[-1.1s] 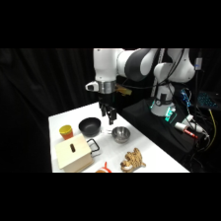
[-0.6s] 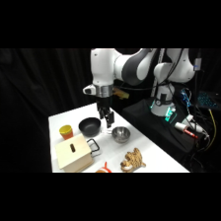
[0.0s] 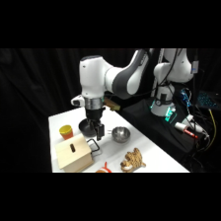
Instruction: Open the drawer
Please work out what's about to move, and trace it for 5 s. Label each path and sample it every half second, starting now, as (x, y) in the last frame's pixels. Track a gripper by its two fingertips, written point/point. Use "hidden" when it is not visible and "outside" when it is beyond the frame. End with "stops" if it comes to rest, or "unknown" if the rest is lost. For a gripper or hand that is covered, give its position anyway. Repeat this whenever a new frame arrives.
wooden drawer with red front and black handle: (81, 151) (81, 151) (81, 151) (81, 151) (81, 151) (82, 151) (84, 149) (90, 147) (95, 145) stops
gripper: (92, 129)/(99, 139) (91, 139)/(99, 149) (91, 145)/(99, 156) (92, 150)/(100, 160) (93, 152)/(101, 163) (93, 151)/(100, 161) (95, 150)/(101, 160) (102, 145)/(109, 154) (106, 142)/(113, 151) (106, 141)/(113, 150) (106, 135)/(113, 144)

